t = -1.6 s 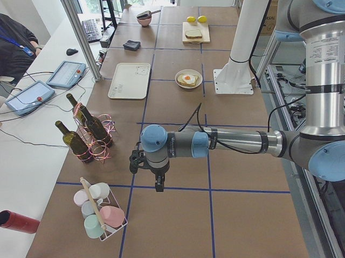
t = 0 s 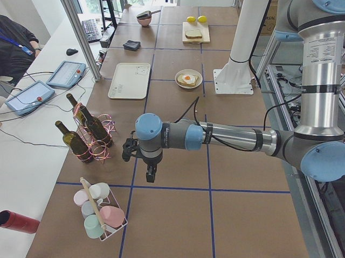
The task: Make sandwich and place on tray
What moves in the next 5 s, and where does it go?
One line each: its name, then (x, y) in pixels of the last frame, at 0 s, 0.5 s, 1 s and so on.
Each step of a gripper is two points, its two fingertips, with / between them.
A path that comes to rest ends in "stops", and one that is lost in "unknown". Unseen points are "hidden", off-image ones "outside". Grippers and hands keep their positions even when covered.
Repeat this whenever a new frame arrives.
plain bread slice: (194, 34) (194, 34) (194, 34) (194, 34) (194, 34) (194, 34) (193, 34) (193, 33) (193, 32) (192, 31) (183, 35)
robot's left gripper: (152, 178)/(156, 159) (137, 157)/(143, 139) (138, 135)/(143, 119) (143, 123)/(146, 108) (148, 117)/(150, 103) (149, 115)/(151, 100) stops
robot's right gripper: (167, 3)/outside (167, 10)/(167, 7) (172, 17)/(172, 14) (183, 21)/(183, 18) (189, 28)/(189, 24) (192, 33)/(192, 29) (193, 33)/(193, 31) (194, 33)/(193, 32) (195, 32)/(195, 32) (193, 28)/(193, 28) (184, 30)/(184, 30)

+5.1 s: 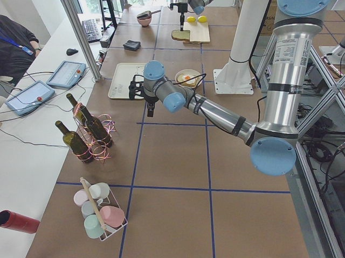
plain bread slice: (181, 35) (183, 49) (186, 63) (187, 69) (187, 72) (188, 75) stops
robot's left gripper: (150, 115)/(152, 100) (150, 115)/(151, 100) (150, 116)/(151, 101) (150, 116)/(151, 101) (150, 116)/(151, 101) (152, 111)/(152, 96) (161, 94)/(161, 81) (176, 88)/(175, 77) (184, 90)/(183, 81) (188, 92)/(187, 85) (189, 92)/(188, 87)
robot's right gripper: (182, 32)/(182, 32) (181, 47)/(181, 47) (186, 61)/(186, 61) (188, 69)/(188, 69) (189, 71)/(189, 71) (182, 64)/(183, 62) (173, 51)/(174, 47) (169, 40)/(169, 35) (168, 32)/(168, 27) stops

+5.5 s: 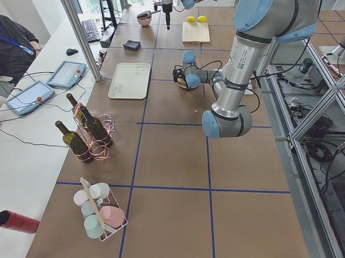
plain bread slice: (187, 75) (185, 73) (184, 70) (173, 68) (151, 68) (135, 68) (128, 71) (129, 74) stops
round white plate: (189, 79) (187, 76) (185, 73) (175, 71) (154, 71) (137, 71) (131, 74) (132, 77) stops
bread slice with fried egg: (188, 80) (186, 77) (184, 74) (174, 72) (153, 72) (137, 73) (130, 76) (132, 79) stops
robot's left gripper: (188, 90)/(188, 88) (188, 87)/(188, 86) (187, 80)/(187, 80) (180, 76)/(180, 76) (164, 77)/(163, 76) (145, 78)/(145, 77) (142, 81)/(141, 81) (143, 84)/(142, 84) (142, 86)/(140, 82) (151, 90)/(144, 79) (154, 92)/(152, 81)
robot's right gripper: (169, 30)/(169, 26) (169, 30)/(169, 25) (168, 29)/(168, 25) (168, 27)/(168, 22) (169, 24)/(168, 19) (168, 24)/(168, 19) (168, 24)/(167, 20) (168, 25)/(167, 20) (168, 24)/(167, 20) (168, 24)/(168, 19) (168, 19)/(167, 14)

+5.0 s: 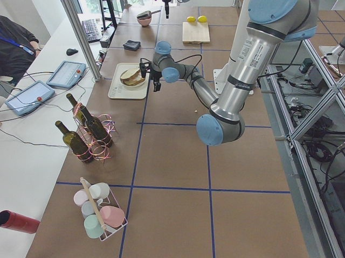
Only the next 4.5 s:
robot's left gripper: (155, 91)/(152, 80) (146, 101)/(148, 90) (137, 130)/(143, 117) (142, 171)/(147, 155) (148, 186)/(152, 167) stops
robot's right gripper: (168, 19)/(167, 14) (166, 12)/(165, 7) (167, 7)/(166, 3) (167, 7)/(167, 2) (168, 6)/(169, 3) (169, 6)/(169, 3) (170, 4)/(171, 1) stops

